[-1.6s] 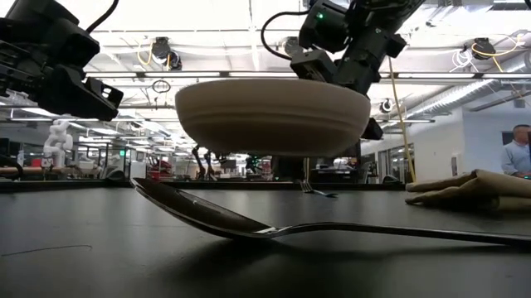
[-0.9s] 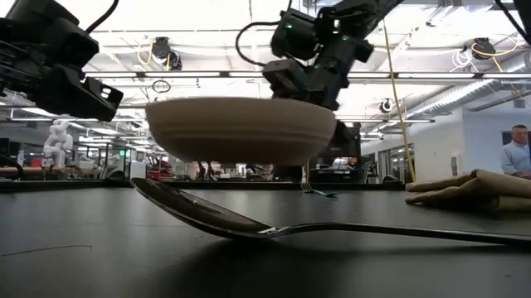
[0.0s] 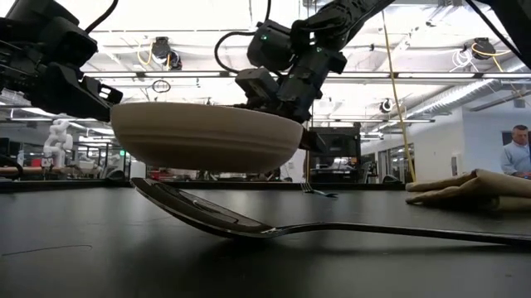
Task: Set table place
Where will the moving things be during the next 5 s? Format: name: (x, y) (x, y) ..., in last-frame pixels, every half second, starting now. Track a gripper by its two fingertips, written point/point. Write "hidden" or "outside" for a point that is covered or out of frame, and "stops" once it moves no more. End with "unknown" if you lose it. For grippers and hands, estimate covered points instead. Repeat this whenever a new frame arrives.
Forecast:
beige ceramic bowl: (206, 137) (211, 151) (215, 164) (219, 174) stops
left gripper: (111, 118)/(117, 113) (110, 119)/(116, 113) (109, 119)/(115, 113) (109, 119)/(114, 113) (109, 119)/(114, 113) (108, 120)/(114, 114) (108, 120)/(114, 114) (108, 120)/(114, 114) (123, 102)/(126, 98) (128, 73)/(130, 70) (122, 61)/(122, 58)
right gripper: (262, 147)/(270, 158) (266, 156)/(274, 167) (269, 165)/(278, 175) (272, 172)/(280, 182) (271, 173)/(279, 183) (269, 173)/(280, 183) (267, 173)/(281, 181) (268, 160)/(281, 163) (295, 142)/(303, 141) (305, 135)/(312, 137) (307, 120)/(311, 124)

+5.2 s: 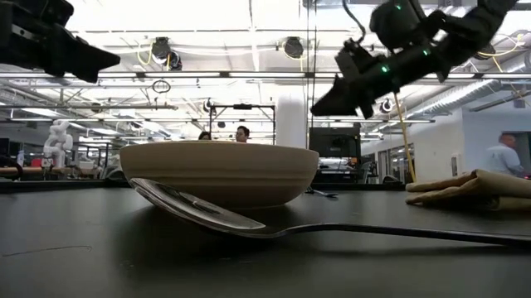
fork with blue handle: (318, 191) (318, 191) (318, 191) (318, 191) (318, 191) (318, 191) (318, 191) (319, 191) (319, 191) (311, 175) (302, 159)
left gripper: (119, 60)/(119, 58) (115, 60)/(116, 57) (115, 60)/(116, 57) (115, 60)/(116, 57) (115, 60)/(116, 57) (115, 61)/(116, 57) (115, 61)/(115, 58) (113, 60)/(113, 57) (110, 59)/(111, 55) stops
right gripper: (311, 110)/(314, 114) (312, 105)/(315, 110) (312, 113)/(316, 118) (321, 132)/(329, 136) (324, 152)/(335, 154) (316, 171)/(330, 169) (310, 181)/(325, 179) (312, 187)/(323, 186) (315, 192)/(321, 192) (308, 175)/(314, 175) (301, 158)/(307, 159)

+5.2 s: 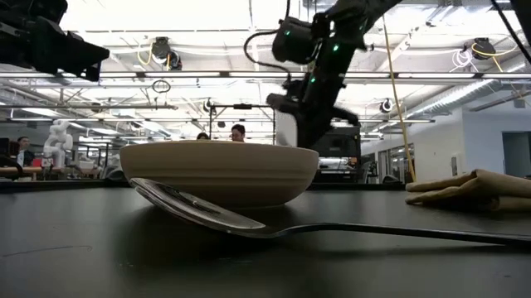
fork with blue handle: (299, 152) (306, 129) (314, 106) (327, 111) (341, 123) (345, 124) (311, 83) (335, 57) (372, 37) (399, 36) (403, 40)
right gripper: (299, 151)/(304, 152) (305, 128)/(310, 129) (311, 105)/(316, 106) (322, 110)/(327, 111) (334, 121)/(340, 123) (338, 122)/(344, 124) (304, 80)/(309, 84) (328, 45)/(331, 50) (365, 17)/(366, 23) (390, 17)/(393, 22) (394, 24)/(397, 30)

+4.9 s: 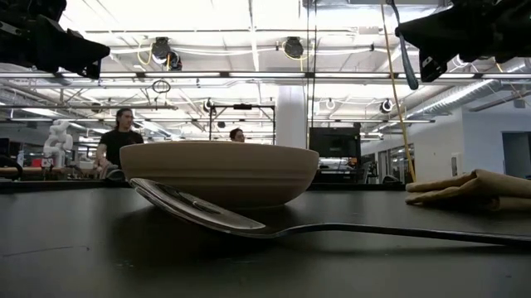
fork with blue handle: (403, 43) (400, 26) (377, 11) (366, 37) (360, 72) (370, 107) (381, 141) (356, 166) (354, 178) (357, 196) (357, 200)
right gripper: (395, 29)/(397, 35) (389, 5)/(393, 9) (366, 0)/(372, 1) (354, 30)/(360, 31) (345, 67)/(352, 69) (351, 105)/(358, 107) (360, 141)/(368, 143) (347, 166)/(355, 166) (344, 177)/(351, 178) (347, 195)/(354, 196) (346, 199)/(354, 200)

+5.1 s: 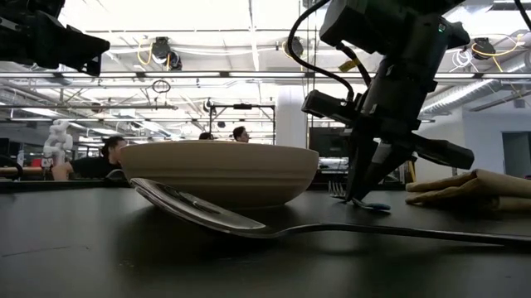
left gripper: (109, 47)/(109, 44) (109, 47)/(109, 44) (109, 47)/(109, 44) (108, 48)/(109, 44) (112, 56)/(113, 53) (118, 58)/(119, 55) (122, 53)/(123, 50) (125, 55)/(126, 52) (126, 61)/(126, 57) (137, 51)/(138, 48) (147, 40)/(147, 36)
right gripper: (346, 200)/(354, 201) (342, 200)/(352, 201) (338, 196)/(353, 201) (331, 126)/(344, 133) (331, 76)/(338, 82) (354, 47)/(358, 52) (404, 24)/(407, 29) (434, 29)/(437, 34) (446, 25)/(449, 31) (454, 19)/(457, 25) (445, 31)/(448, 36)

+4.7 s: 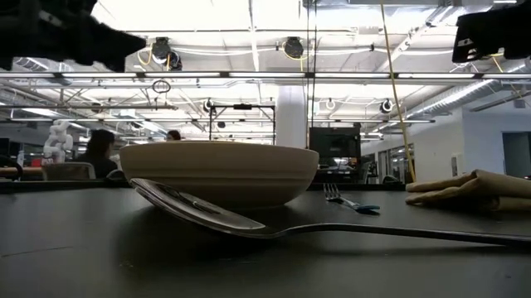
left gripper: (145, 45)/(146, 41) (148, 37)/(148, 33) (140, 36)/(140, 31) (136, 20)/(136, 16) (165, 5)/(163, 2) (190, 20)/(187, 17) (212, 42)/(209, 39) (234, 64)/(230, 60) (288, 97)/(274, 93) (349, 133)/(323, 128) (377, 189)/(345, 180)
right gripper: (456, 19)/(460, 25) (438, 38)/(440, 44) (434, 42)/(436, 47) (431, 43)/(433, 49) (426, 53)/(429, 58) (429, 55)/(432, 60) (434, 53)/(437, 59) (439, 52)/(442, 58) (439, 50)/(443, 56) stops

